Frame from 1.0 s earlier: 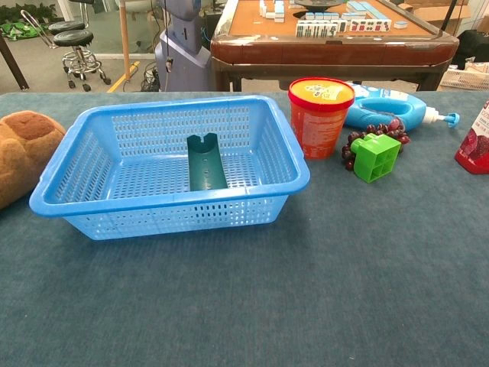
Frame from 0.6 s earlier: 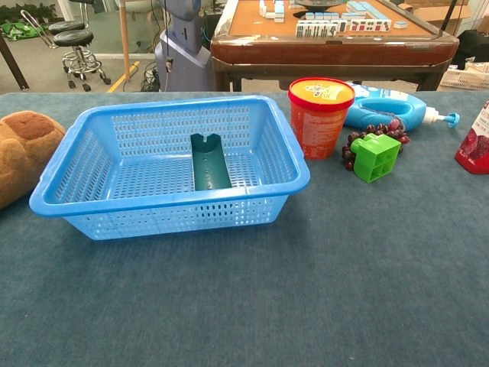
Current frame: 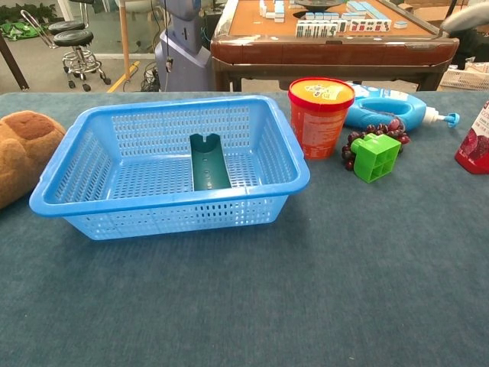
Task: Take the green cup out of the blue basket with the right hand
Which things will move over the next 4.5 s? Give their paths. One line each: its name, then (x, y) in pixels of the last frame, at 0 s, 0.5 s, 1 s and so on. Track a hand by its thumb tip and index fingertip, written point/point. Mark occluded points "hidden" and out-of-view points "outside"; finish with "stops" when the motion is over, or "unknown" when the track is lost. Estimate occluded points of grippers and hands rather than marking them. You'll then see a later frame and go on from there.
dark green cup: (211, 172) (211, 172) (208, 172) (203, 171) (194, 172) (191, 171) (189, 157) (199, 82) (352, 62) (401, 148)
right robot hand: (487, 88)/(442, 28) (311, 110)/(249, 51) (232, 138)/(177, 94) (223, 166)/(168, 129) (218, 187)/(166, 154) (210, 186)/(174, 162) (200, 176)/(167, 145) (204, 110)/(172, 60) (353, 98)/(322, 30) (402, 171)/(356, 132)

